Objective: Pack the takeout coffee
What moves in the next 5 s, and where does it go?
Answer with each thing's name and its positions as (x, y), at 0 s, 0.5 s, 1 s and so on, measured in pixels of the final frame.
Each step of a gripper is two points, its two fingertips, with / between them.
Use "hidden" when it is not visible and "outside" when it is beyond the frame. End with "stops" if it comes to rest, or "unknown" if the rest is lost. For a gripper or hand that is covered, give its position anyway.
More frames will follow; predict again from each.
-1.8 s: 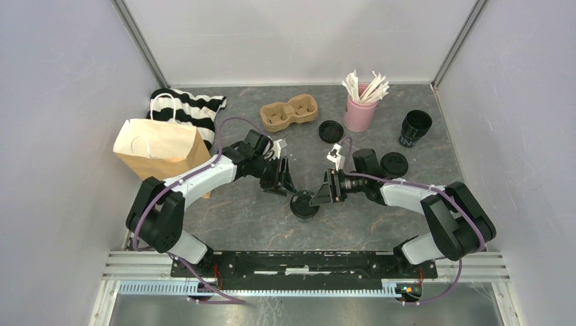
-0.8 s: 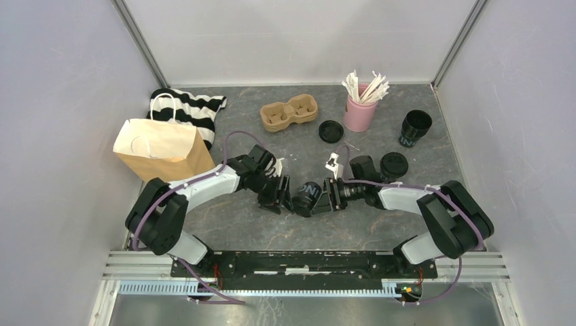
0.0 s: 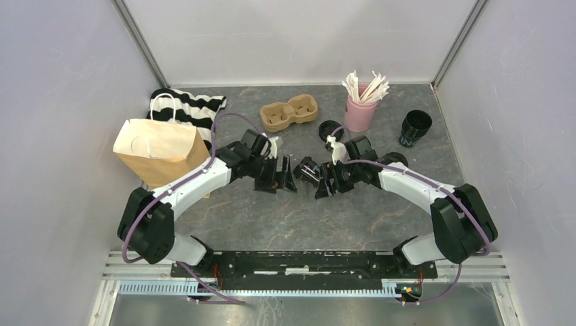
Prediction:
black lidded coffee cup: (309, 171) (324, 159) (318, 153) (313, 151) (308, 159) (307, 164) (306, 165) (304, 167) (300, 162) stops
robot's left gripper: (277, 191)/(296, 190) (296, 143)/(312, 139) (300, 144)/(315, 140) (290, 151)/(307, 147) (287, 155)/(302, 149) (282, 161)/(298, 154) (273, 166)/(291, 159) (267, 165)/(285, 158) (269, 152)/(287, 145) (278, 160)/(297, 155) (276, 159)/(296, 155)
robot's right gripper: (316, 196)/(329, 192) (324, 166)/(340, 168) (324, 150)/(342, 143) (318, 154)/(332, 142) (312, 173)/(326, 167) (310, 166)/(323, 151) (310, 179)/(319, 161) (311, 183)/(318, 168) (308, 178)/(312, 160) stops

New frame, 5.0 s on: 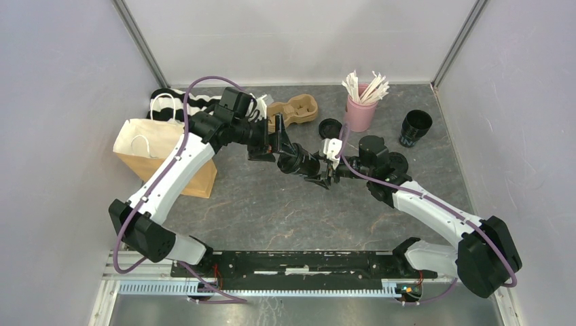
black lidded coffee cup: (298, 161) (298, 160) (298, 159) (300, 160) (313, 164) (331, 167) (352, 170) (359, 170) stops
robot's left gripper: (276, 159)/(296, 155) (280, 157)/(298, 153) (280, 157)/(299, 153) (280, 157)/(297, 152) (281, 157)/(302, 156) (334, 160)/(356, 169) (347, 165)/(366, 176) (347, 166)/(369, 178) (348, 166)/(371, 180) (293, 143)/(321, 152) (253, 125)/(280, 125)
robot's right gripper: (305, 178)/(308, 159) (304, 177)/(308, 158) (304, 177)/(307, 158) (304, 179)/(308, 157) (320, 168)/(337, 147) (428, 133)/(469, 127) (441, 158)/(481, 154) (440, 163)/(480, 159) (433, 164)/(472, 159) (390, 166)/(422, 155) (346, 176)/(369, 164)

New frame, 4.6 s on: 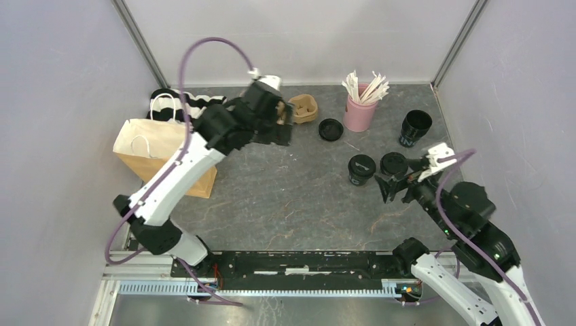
robot's left gripper: (259, 131)/(289, 136) (255, 124)/(278, 123) (260, 116)/(270, 114) (261, 114)/(271, 113) (261, 115)/(270, 114) (262, 115)/(267, 115) (263, 115)/(266, 115) (262, 110)/(265, 110) (262, 102)/(262, 102) (278, 113)/(292, 111) (283, 116)/(298, 114)
robot's right gripper: (374, 172)/(402, 158) (340, 170)/(364, 158) (331, 155)/(355, 144) (334, 152)/(358, 138) stops

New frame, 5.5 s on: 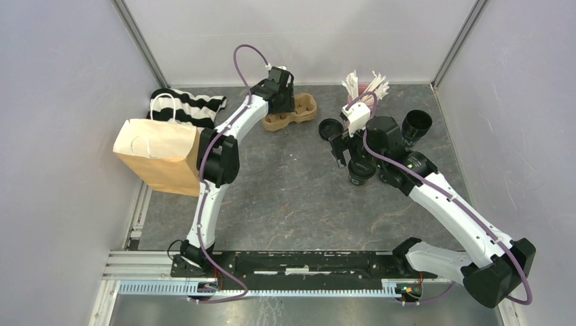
brown cardboard cup carrier: (289, 111) (289, 110) (288, 111) (284, 110) (278, 117) (279, 124) stops
brown cardboard cup carrier: (289, 113) (289, 112) (288, 113) (284, 112) (278, 119) (279, 126) stops
robot's left gripper: (278, 111)/(292, 109) (282, 109)/(292, 108) (282, 109)/(291, 108) (278, 106)/(287, 105) (271, 115)/(278, 113) (269, 112)/(279, 109) (273, 120)/(291, 117) (271, 121)/(287, 119) stops

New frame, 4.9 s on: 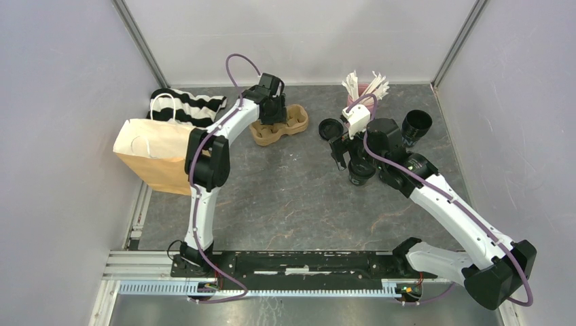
robot's right gripper: (332, 153)/(355, 138) (332, 153)/(355, 138) (332, 153)/(355, 137) (332, 153)/(355, 137) (332, 153)/(355, 138) (310, 141)/(330, 132) (296, 118)/(305, 122) stops

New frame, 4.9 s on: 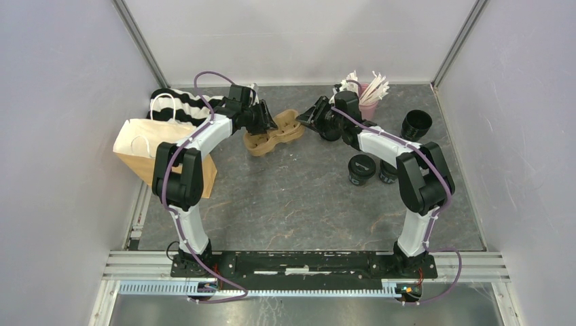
brown cardboard cup carrier: (274, 131) (273, 129) (270, 120) (281, 110) (319, 121) (343, 118) (350, 118) (335, 116) (325, 111) (320, 109) (317, 108)
brown cardboard cup carrier: (274, 134) (275, 139) (275, 140) (275, 140) (275, 140) (276, 136) (278, 125) (277, 120) stops
robot's left gripper: (269, 131)/(277, 128) (270, 129)/(278, 126) (268, 120)/(276, 117) (256, 110)/(277, 105) (256, 119)/(275, 114) (280, 155)/(299, 154) (284, 123)/(304, 123) (292, 120)/(303, 110) (283, 118)/(289, 109) (281, 121)/(285, 113) (278, 116)/(280, 113)
robot's right gripper: (297, 118)/(303, 122) (296, 123)/(300, 126) (297, 116)/(297, 116) (312, 103)/(312, 103) (348, 108)/(348, 108) (380, 105)/(380, 105) (381, 109)/(381, 109) (366, 109)/(366, 109) (362, 109)/(362, 109) stops

